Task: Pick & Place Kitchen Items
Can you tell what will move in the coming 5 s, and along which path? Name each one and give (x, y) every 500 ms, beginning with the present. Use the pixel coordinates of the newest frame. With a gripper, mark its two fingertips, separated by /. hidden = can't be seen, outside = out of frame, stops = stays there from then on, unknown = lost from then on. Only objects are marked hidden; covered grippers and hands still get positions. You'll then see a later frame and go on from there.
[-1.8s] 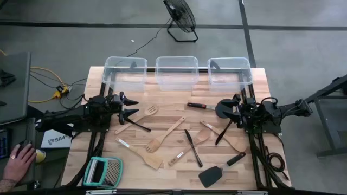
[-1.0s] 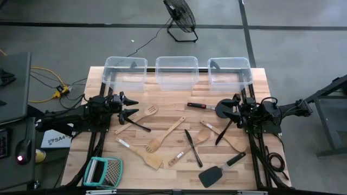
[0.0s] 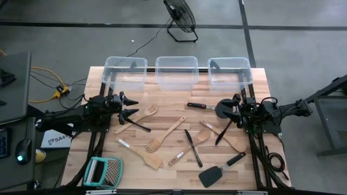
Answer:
robot's right gripper: (223, 112)/(221, 103) (223, 112)/(221, 103) (223, 112)/(221, 103) (223, 112)/(221, 103) (223, 112)/(221, 103) (223, 111)/(221, 103) (215, 111)/(216, 103) (207, 109)/(211, 101) (202, 116)/(204, 109) (197, 112)/(200, 105) (204, 112)/(207, 104)

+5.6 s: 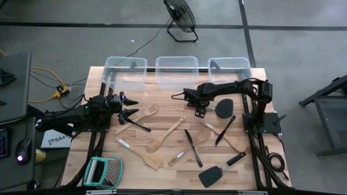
round black spatula with red-marked handle: (214, 108) (214, 108) (214, 108) (214, 109) (213, 109) (214, 95) (219, 75) (230, 63) (234, 64) (230, 68) (228, 71)
robot's right gripper: (202, 110)/(205, 102) (201, 113)/(202, 104) (201, 113)/(202, 107) (201, 111)/(202, 108) (200, 108)/(201, 105) (200, 88)/(202, 85) (213, 63)/(216, 61) (231, 49)/(235, 49) (241, 52)/(244, 54) (243, 59)/(245, 61) (237, 64)/(239, 67)

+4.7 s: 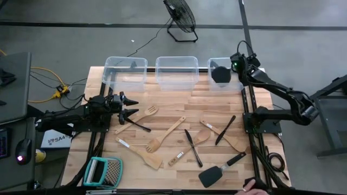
robot's right gripper: (240, 61)/(242, 64) (236, 64)/(238, 68) (236, 60)/(240, 66) (236, 58)/(241, 63) (227, 65)/(235, 66) (220, 90)/(226, 88) (223, 102)/(230, 103) (226, 114)/(233, 116) (227, 121)/(234, 125) (223, 122)/(230, 127) (224, 125)/(230, 129)

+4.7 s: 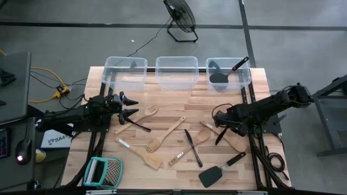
black table knife: (226, 130) (226, 130) (226, 130) (225, 130) (225, 130) (223, 128) (216, 127) (204, 122) (193, 109) (191, 93) (189, 79)
robot's right gripper: (224, 124)/(230, 129) (224, 125)/(231, 129) (225, 126)/(229, 129) (226, 127)/(228, 128) (226, 127)/(227, 128) (225, 126)/(225, 126) (216, 124)/(216, 125) (203, 120)/(204, 120) (191, 106)/(191, 106) (187, 92)/(187, 92) (187, 79)/(188, 79)

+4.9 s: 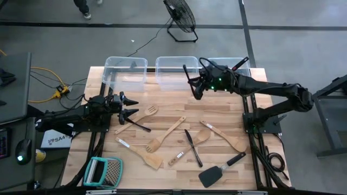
black table knife: (190, 81) (185, 72) (181, 64) (179, 66) (179, 69) (177, 77) (176, 82) stops
robot's right gripper: (188, 81)/(189, 81) (181, 67)/(181, 66) (178, 61)/(179, 61) (177, 66)/(178, 65) (177, 69)/(178, 68) (178, 70)/(178, 69) (176, 71)/(179, 67) (179, 74)/(182, 69) (190, 95)/(193, 90) (199, 111)/(203, 106) (204, 132)/(209, 127)

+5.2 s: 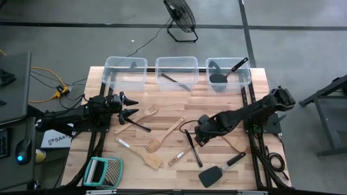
black table knife: (194, 148) (194, 148) (194, 148) (194, 148) (196, 147) (197, 147) (197, 146) (194, 140) (190, 126) (187, 107) (186, 87)
robot's right gripper: (203, 138)/(209, 132) (195, 149)/(202, 144) (192, 152)/(198, 147) (193, 149)/(199, 144) (195, 148)/(199, 145) (197, 148)/(198, 147) (197, 150)/(198, 150) (194, 141)/(194, 140) (190, 127)/(190, 126) (187, 108)/(188, 107) (185, 87)/(185, 86)

